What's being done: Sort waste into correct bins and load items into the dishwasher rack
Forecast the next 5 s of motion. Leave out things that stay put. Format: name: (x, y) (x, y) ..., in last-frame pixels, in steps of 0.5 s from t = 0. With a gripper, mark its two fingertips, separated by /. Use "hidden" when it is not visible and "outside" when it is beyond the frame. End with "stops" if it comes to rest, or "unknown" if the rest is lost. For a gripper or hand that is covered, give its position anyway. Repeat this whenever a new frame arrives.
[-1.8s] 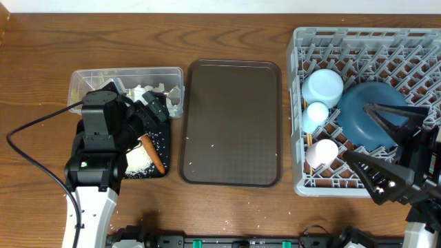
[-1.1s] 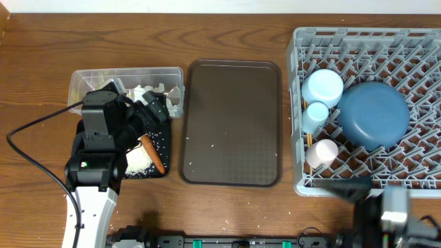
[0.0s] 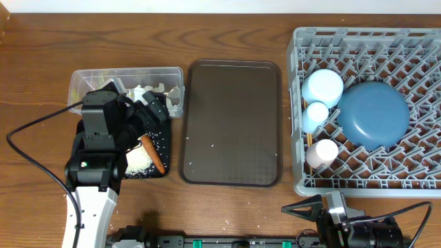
right gripper: (281, 210)/(283, 207) (280, 214)/(281, 211) (280, 210)/(282, 207) (286, 194)/(290, 181) (290, 170)/(308, 146) (300, 152)/(334, 137) (311, 146)/(352, 136) (315, 145)/(358, 136) (317, 144)/(360, 136) (321, 142)/(365, 137) (333, 138)/(377, 143)

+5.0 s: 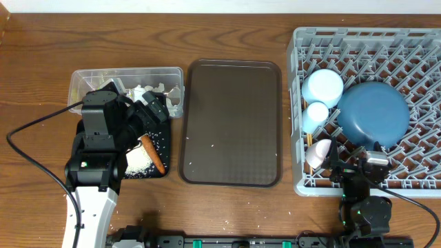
left gripper: (112, 82)/(150, 92) (112, 82)/(150, 92) (113, 82)/(150, 92) (115, 82)/(151, 93) (110, 89)/(148, 96) (96, 118)/(134, 105) (109, 125)/(143, 115) (122, 132)/(152, 126) (132, 138)/(160, 135) (135, 141)/(165, 140) (128, 140)/(164, 139)

